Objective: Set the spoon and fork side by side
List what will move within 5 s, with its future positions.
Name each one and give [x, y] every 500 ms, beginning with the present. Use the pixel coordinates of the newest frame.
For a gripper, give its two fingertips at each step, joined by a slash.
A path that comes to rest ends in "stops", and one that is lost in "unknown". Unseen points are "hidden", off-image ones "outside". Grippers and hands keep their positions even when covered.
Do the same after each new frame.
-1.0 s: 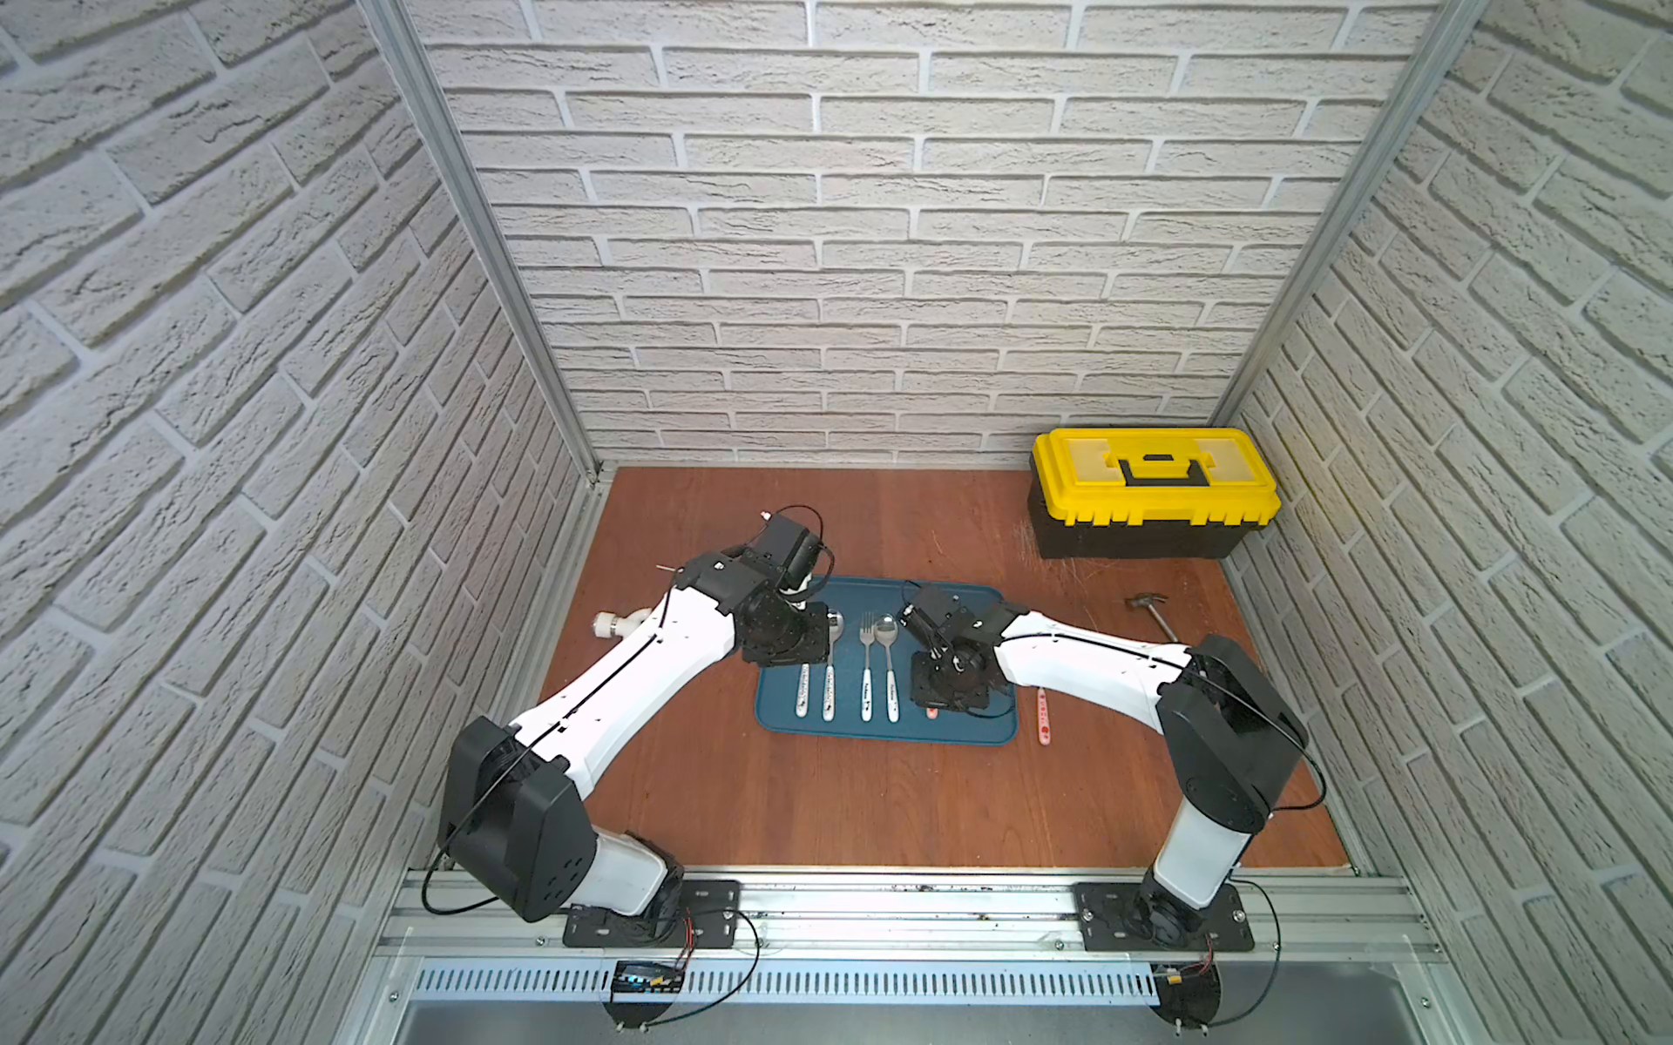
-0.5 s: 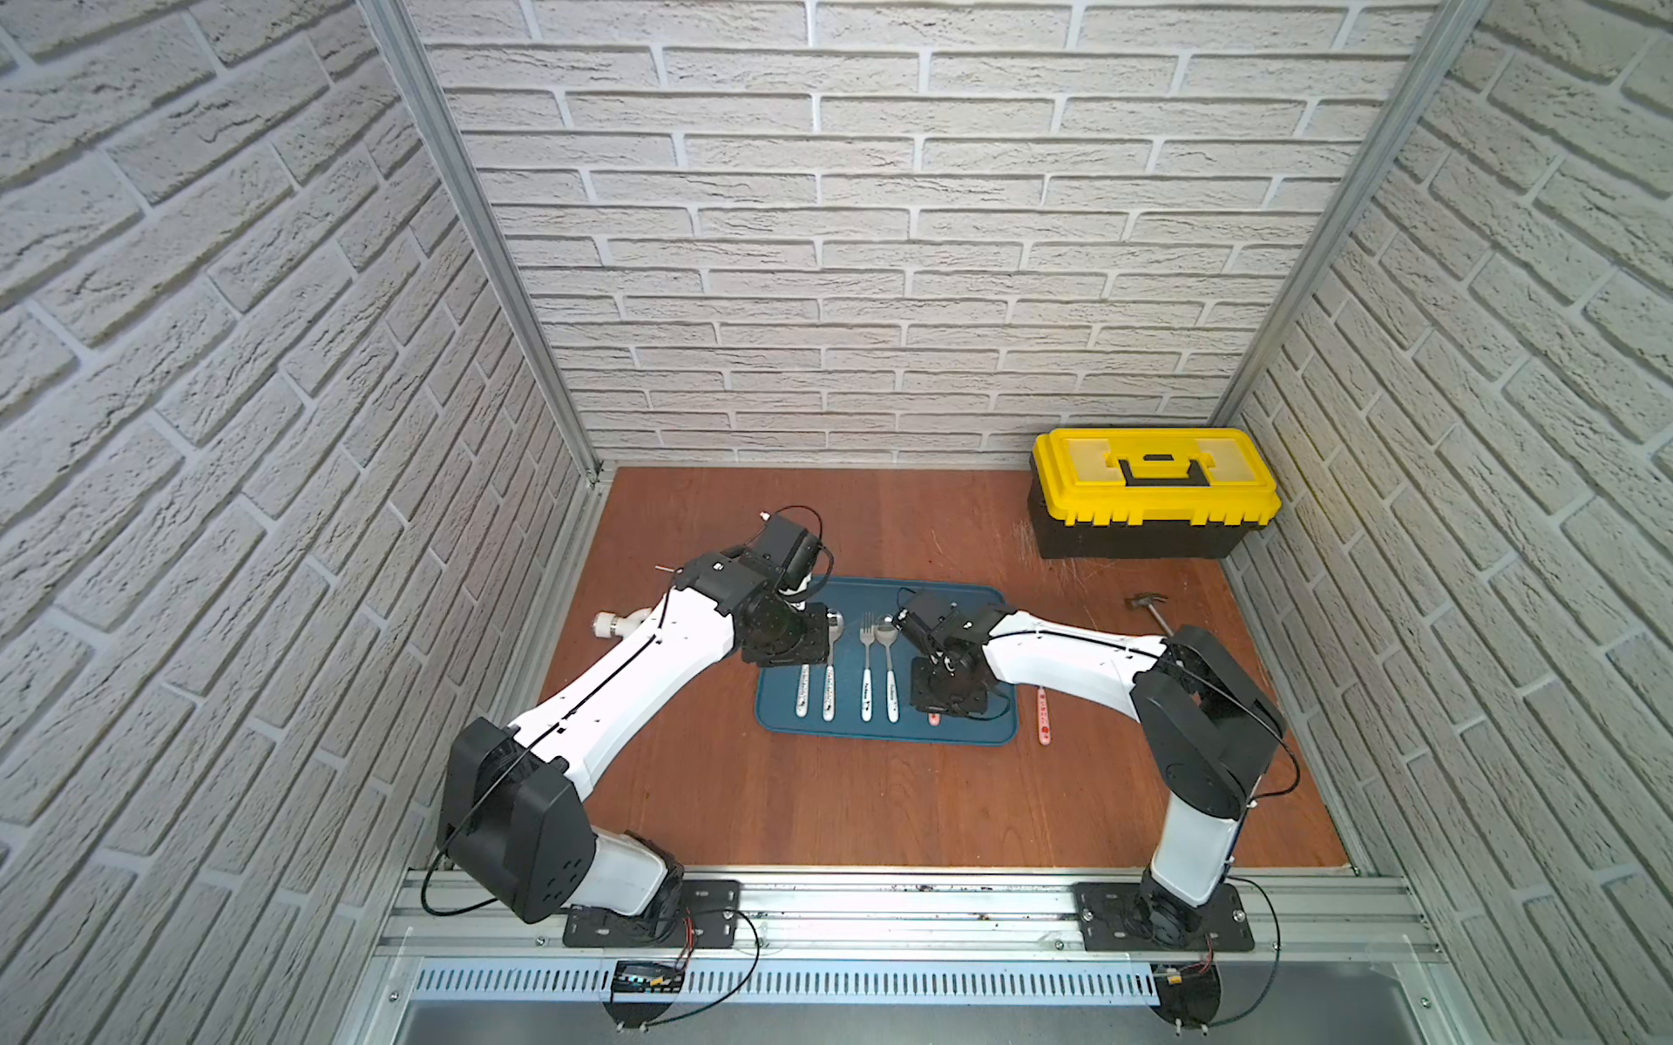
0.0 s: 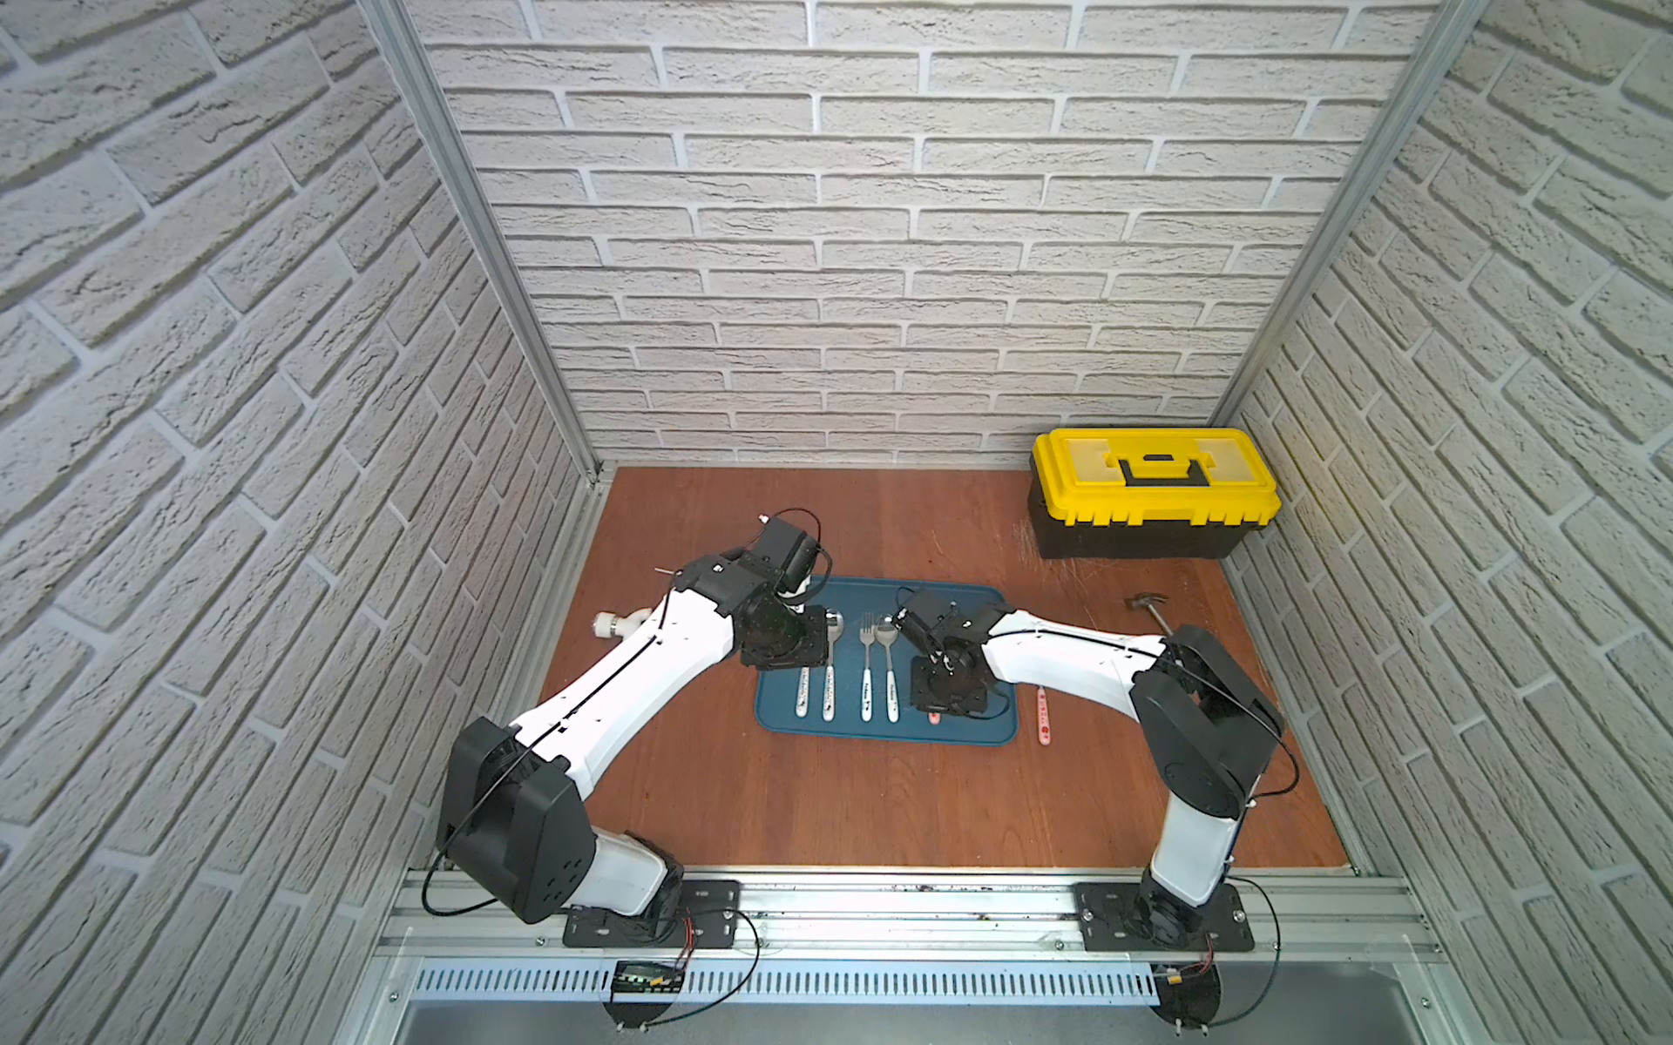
red-handled spoon: [1040, 687] [1040, 687] [1040, 687] [1040, 687] [1039, 687] [1038, 687] [1011, 666] [976, 666] [964, 666] stops
robot's right gripper: [928, 703]/[940, 705] [926, 702]/[941, 703] [927, 687]/[948, 689] [1039, 698]/[1068, 704] [1033, 720]/[1059, 725] [1035, 726]/[1047, 728] [1016, 701]/[1028, 703] [967, 704]/[978, 705] [957, 706]/[968, 707] stops

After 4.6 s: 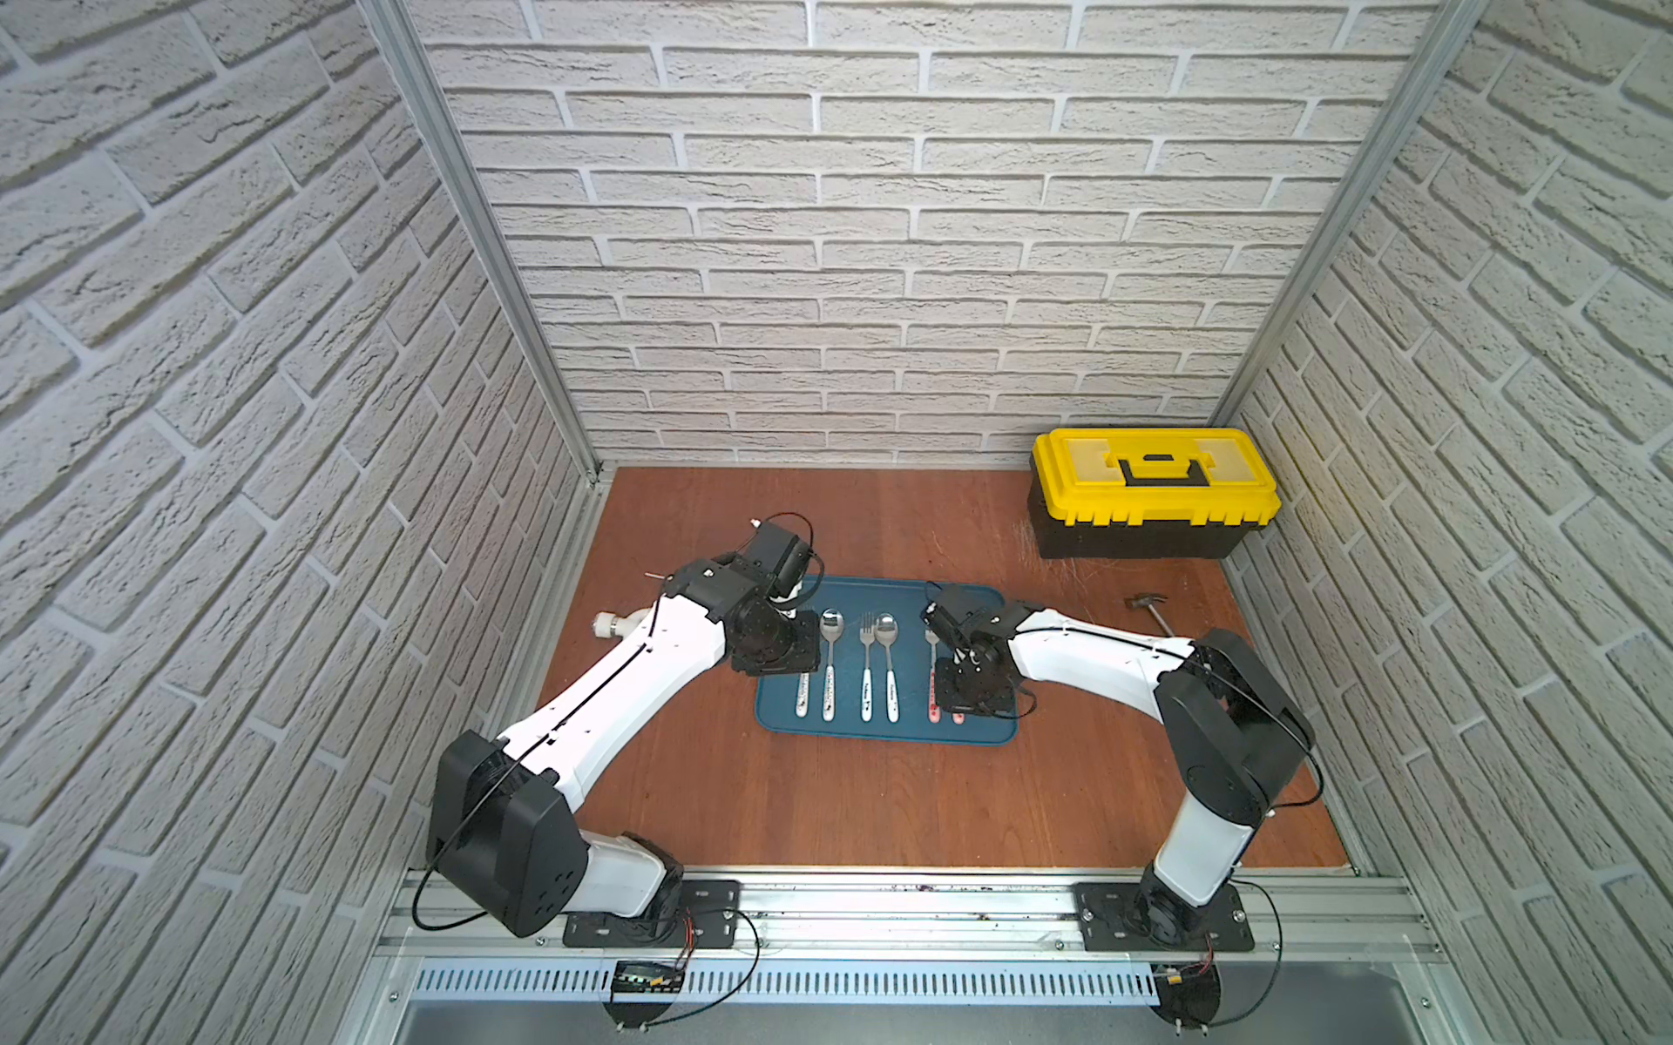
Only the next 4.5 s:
robot's left gripper: [787, 662]/[819, 660] [787, 662]/[819, 660] [786, 661]/[819, 658] [674, 568]/[750, 565] [577, 614]/[645, 593] [612, 621]/[674, 609] [655, 615]/[714, 616] [658, 602]/[718, 605] stops
robot's right gripper: [952, 706]/[964, 707] [948, 706]/[962, 707] [949, 702]/[971, 704] [991, 583]/[1063, 583] [1072, 590]/[1140, 581] [1095, 581]/[1158, 584] [1085, 609]/[1143, 613] [1068, 613]/[1123, 607] [1046, 606]/[1099, 594] [1046, 608]/[1098, 596]

